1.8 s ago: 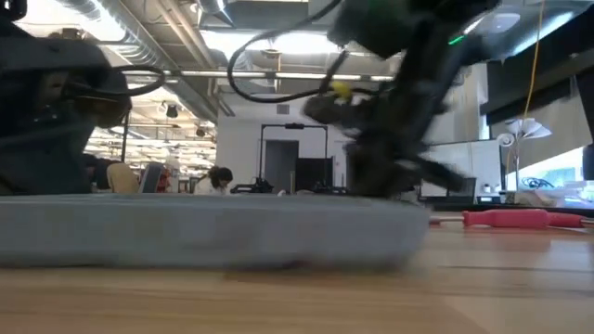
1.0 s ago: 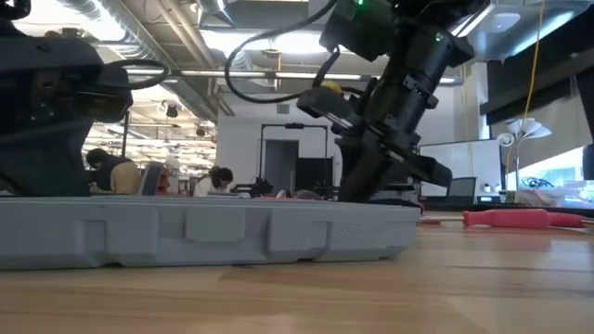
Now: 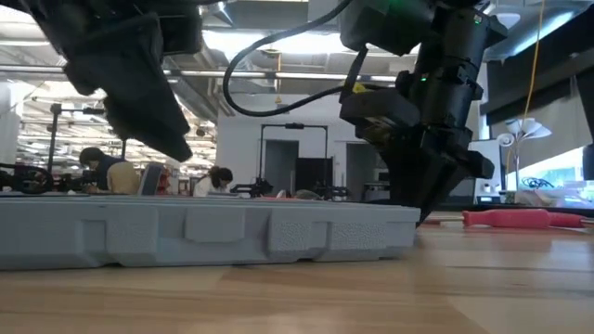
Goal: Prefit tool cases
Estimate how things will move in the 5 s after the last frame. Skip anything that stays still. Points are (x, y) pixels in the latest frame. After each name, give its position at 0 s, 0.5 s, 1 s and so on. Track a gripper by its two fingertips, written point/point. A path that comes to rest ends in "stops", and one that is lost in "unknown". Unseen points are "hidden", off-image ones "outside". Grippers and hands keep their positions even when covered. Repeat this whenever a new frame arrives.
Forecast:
gray plastic tool case: (200, 231) (191, 230) (179, 228) (160, 225) (154, 225) (149, 225) (153, 223) (157, 221) stops
robot's left gripper: (188, 157)/(184, 135) (197, 204)/(189, 196) (177, 220)/(163, 221) (141, 219)/(137, 220) (172, 140)/(171, 138) (354, 125)/(357, 122) (360, 172)/(363, 168) (339, 195)/(345, 188) (343, 142)/(344, 142) (313, 95)/(313, 95) (256, 126)/(256, 126)
robot's right gripper: (406, 234)/(413, 235) (405, 233)/(412, 235) (401, 232)/(408, 234) (400, 232)/(407, 234) (405, 172)/(411, 175) (451, 99)/(458, 103) (449, 96)/(457, 100) (450, 95)/(457, 100) (513, 123)/(514, 123) (503, 197)/(503, 197) (522, 216)/(522, 216)

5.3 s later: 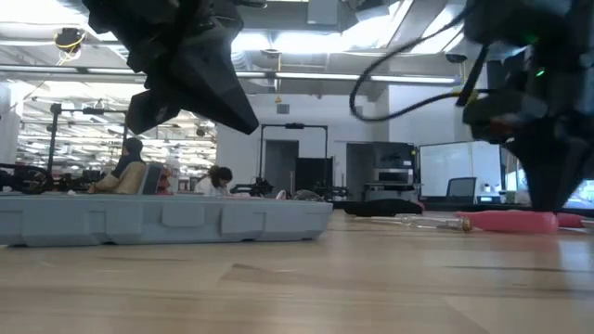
large pink-handled screwdriver: (494, 221) (493, 221) (492, 222) (492, 222) (492, 222) (492, 222) (492, 222) (496, 222) (517, 221) (523, 222) (523, 222)
robot's left gripper: (253, 127)/(253, 127) (252, 128)/(252, 128) (223, 138)/(224, 138) (214, 142)/(214, 142) (214, 142)/(214, 142) (214, 142)/(214, 142) (214, 141)/(214, 141) (214, 141)/(214, 141) (213, 141)/(213, 141) (213, 142)/(213, 142) (209, 146)/(209, 146)
robot's right gripper: (549, 220)/(549, 220) (450, 163)/(450, 163) (425, 199)/(425, 199) (428, 216)/(428, 216) (469, 221)/(469, 221) (535, 224)/(535, 224) (511, 224)/(511, 224) (437, 181)/(437, 181) (452, 217)/(452, 217) (436, 213)/(436, 213) (423, 211)/(423, 211)

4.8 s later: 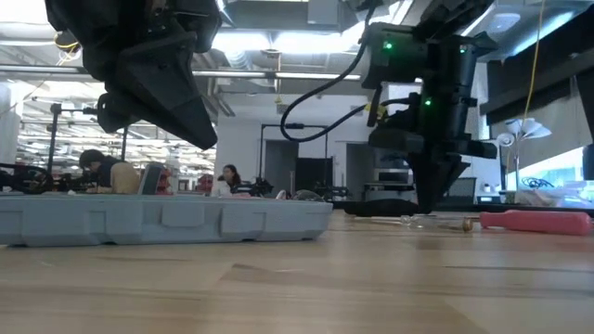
large pink-handled screwdriver: (523, 222) (523, 222) (522, 222) (514, 222) (504, 222) (497, 222) (502, 222) (507, 222) stops
clear tester screwdriver with brass cap: (422, 222) (422, 222) (422, 222) (422, 222) (422, 222) (422, 222) (423, 222) (424, 222) (427, 222) (430, 222) (440, 222)
robot's right gripper: (427, 212)/(427, 212) (402, 210)/(402, 210) (415, 216)/(415, 216) (416, 216)/(416, 216) (450, 222)/(450, 222) (464, 225)/(464, 225) (395, 211)/(395, 211) (395, 227)/(395, 227) (391, 230)/(391, 230) (401, 229)/(401, 229) (412, 224)/(412, 224)

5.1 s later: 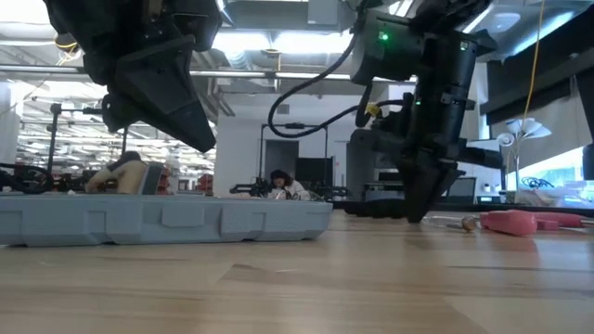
robot's left gripper: (211, 146)/(211, 146) (211, 145)/(211, 145) (211, 145)/(211, 145) (223, 148)/(223, 148) (222, 149)/(222, 149) (221, 148)/(221, 148) (220, 149)/(220, 149) (221, 143)/(221, 143) (185, 68)/(185, 68) (138, 99)/(138, 99) (121, 146)/(121, 146)
robot's right gripper: (415, 220)/(415, 220) (415, 214)/(415, 214) (430, 156)/(430, 156) (473, 154)/(473, 154) (489, 182)/(489, 182) (508, 186)/(508, 186) (504, 208)/(504, 208) (495, 195)/(495, 195) (388, 89)/(388, 89) (296, 48)/(296, 48) (273, 32)/(273, 32)

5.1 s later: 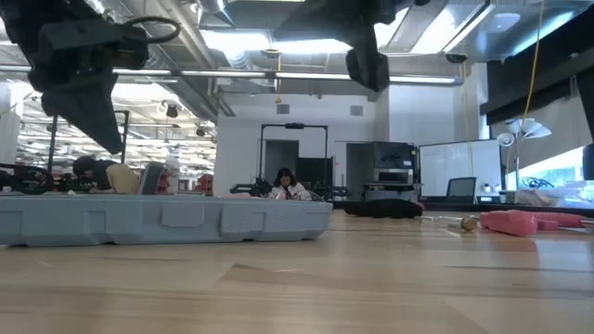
gray plastic tool case: (162, 220) (162, 220) (162, 220) (162, 220) (170, 228) (181, 240) (186, 246) (188, 246) (201, 244) (242, 234) (262, 229)
robot's left gripper: (123, 150)/(123, 150) (137, 165)/(137, 165) (190, 165)/(190, 165) (211, 188)/(211, 188) (199, 203)/(199, 203) (205, 191)/(205, 191) (225, 141)/(225, 141) outside outside (109, 190)/(109, 190) (162, 123)/(162, 123)
robot's right gripper: (279, 42)/(279, 42) (297, 75)/(297, 75) (297, 78)/(297, 78) (296, 79)/(296, 79) (296, 77)/(296, 77) (307, 81)/(307, 81) (314, 84)/(314, 84) (373, 84)/(373, 84) (476, 105)/(476, 105) (478, 93)/(478, 93) (356, 138)/(356, 138)

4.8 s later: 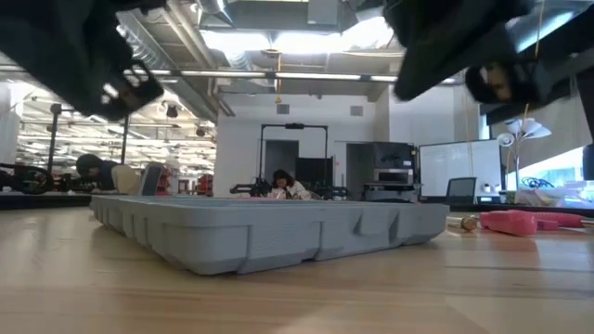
gray plastic tool case: (262, 229) (262, 229) (253, 237) (222, 247) (223, 236) (232, 221) (238, 220) (244, 219) (234, 219) (214, 220) (193, 220)
robot's left gripper: (91, 113)/(91, 113) (203, 184)/(203, 184) (178, 238)/(178, 238) (126, 256)/(126, 256) (224, 205)/(224, 205) (221, 203)/(221, 203) (227, 203)/(227, 203) (236, 199)/(236, 199) (237, 208)/(237, 208) (231, 214)/(231, 214) (223, 203)/(223, 203)
robot's right gripper: (404, 103)/(404, 103) (328, 175)/(328, 175) (377, 181)/(377, 181) (409, 190)/(409, 190) (430, 130)/(430, 130) (372, 160)/(372, 160) (369, 218)/(369, 218) (375, 227)/(375, 227) (350, 216)/(350, 216) (312, 178)/(312, 178) (315, 170)/(315, 170)

